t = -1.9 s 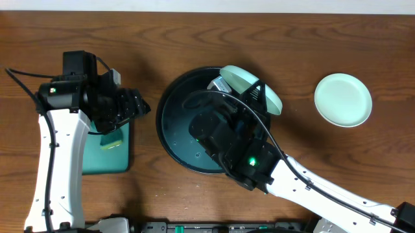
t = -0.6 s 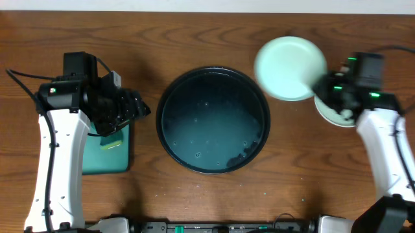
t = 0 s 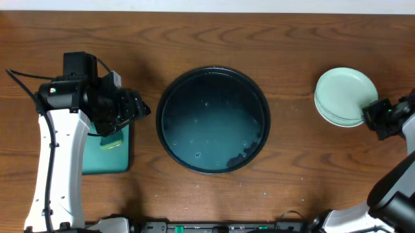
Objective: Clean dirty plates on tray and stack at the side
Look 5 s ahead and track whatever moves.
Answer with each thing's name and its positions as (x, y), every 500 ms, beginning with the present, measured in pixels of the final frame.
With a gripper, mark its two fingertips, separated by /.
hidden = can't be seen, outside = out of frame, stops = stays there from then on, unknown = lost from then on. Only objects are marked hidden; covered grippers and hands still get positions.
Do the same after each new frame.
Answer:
robot's right gripper: (364, 116)/(364, 116) (363, 111)/(365, 115) (359, 104)/(362, 112) (338, 67)/(350, 69) (283, 118)/(311, 92) (282, 119)/(311, 91) (280, 119)/(308, 97) (282, 118)/(311, 97) (278, 121)/(312, 95) (268, 144)/(303, 119) (272, 144)/(306, 126)

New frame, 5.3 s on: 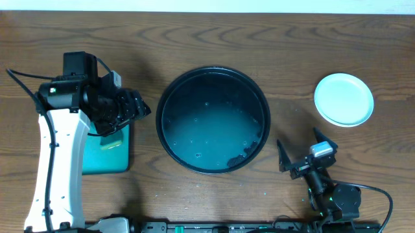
robot's left gripper: (126, 123)/(149, 111) (126, 123)/(149, 111) (126, 123)/(149, 111) (126, 123)/(149, 111) (124, 117)/(148, 111) (122, 57)/(148, 68) (135, 24)/(159, 43) (122, 30)/(155, 58) (129, 99)/(159, 118) (135, 123)/(163, 137) (106, 127)/(136, 127)

